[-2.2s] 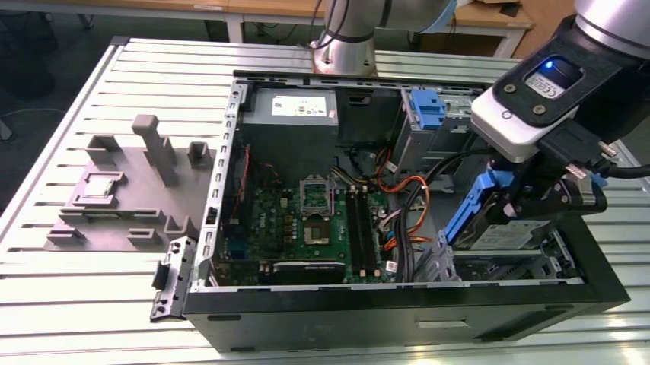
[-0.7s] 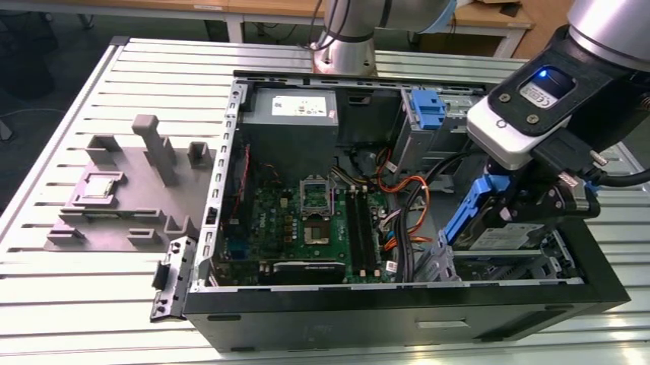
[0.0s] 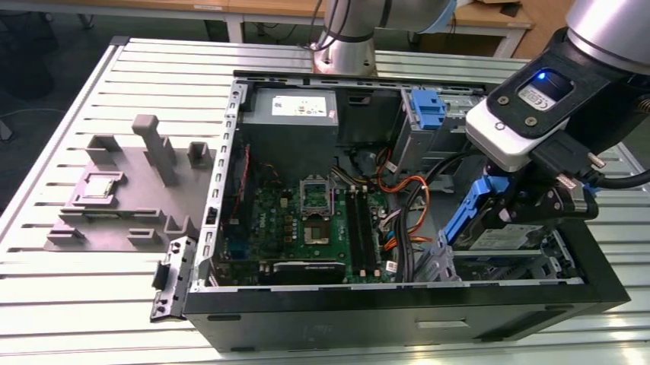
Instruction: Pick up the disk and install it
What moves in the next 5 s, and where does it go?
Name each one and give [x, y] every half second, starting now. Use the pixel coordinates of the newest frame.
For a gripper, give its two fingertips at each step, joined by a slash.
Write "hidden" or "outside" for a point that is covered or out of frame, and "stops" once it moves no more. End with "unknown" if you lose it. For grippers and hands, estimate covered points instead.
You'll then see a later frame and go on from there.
hard disk in blue caddy: [511, 220] [511, 220] [506, 226] [494, 241] [483, 257] stops
gripper: [493, 225]/[484, 203] [493, 225]/[484, 203] [493, 225]/[484, 202] [494, 228]/[483, 200] [492, 227]/[483, 203] [486, 220]/[484, 214] [484, 218]/[484, 218] [484, 218]/[484, 218] [484, 218]/[484, 218] [485, 219]/[485, 218] [496, 218]/[496, 218]

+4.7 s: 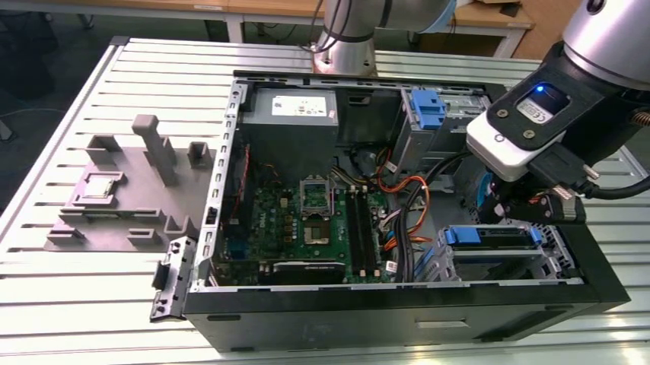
orange and red power cable: hidden [494, 215] [495, 213] [497, 211] [497, 210] [498, 209] [501, 207] stops
gripper: [489, 218]/[489, 218] [501, 218]/[501, 218] [507, 219]/[507, 219] [507, 219]/[507, 219] [508, 219]/[508, 219] [512, 218]/[512, 218] [518, 216]/[518, 216] [521, 215]/[521, 215] [522, 215]/[522, 215] [526, 211]/[526, 211] [527, 211]/[527, 211]

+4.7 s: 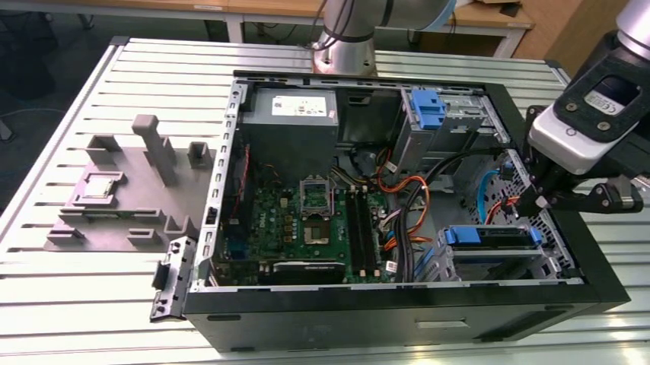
gripper: [526, 211]/[526, 211] [527, 211]/[527, 211] [529, 211]/[529, 211] [532, 208]/[532, 208] [533, 203]/[533, 203] [536, 201]/[536, 201] [540, 200]/[540, 200] [542, 200]/[541, 200] [547, 200]/[546, 200] stops

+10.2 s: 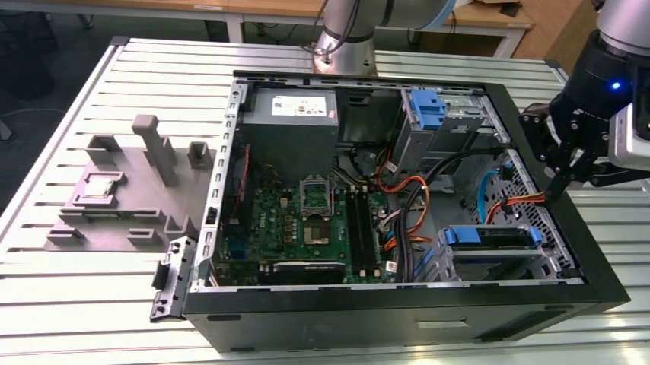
gripper: [555, 194]/[555, 194] [556, 195]/[555, 195] [557, 196]/[556, 196] [554, 194]/[553, 194] [563, 197]/[546, 191] [564, 198]/[545, 192] [562, 200]/[542, 194] [560, 202]/[541, 196] [559, 202]/[542, 196] [556, 199]/[549, 197] [558, 199]/[551, 196]

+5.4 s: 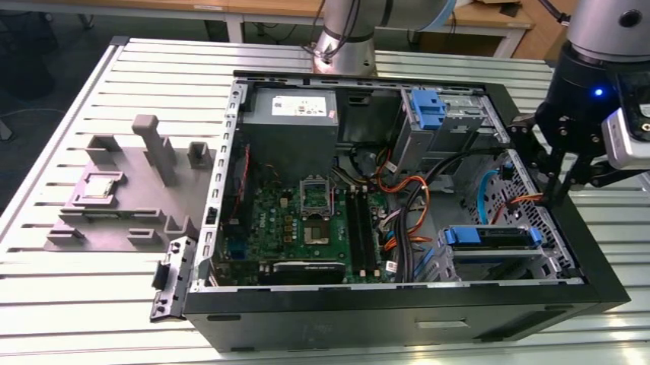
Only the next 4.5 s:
gripper: [558, 199]/[551, 197] [552, 199]/[545, 197] [551, 202]/[545, 200] [550, 205]/[543, 202] [548, 207]/[542, 204] [548, 207]/[542, 204] [548, 207]/[541, 204] [546, 209]/[540, 206] [544, 211]/[538, 208] [540, 214]/[535, 210]

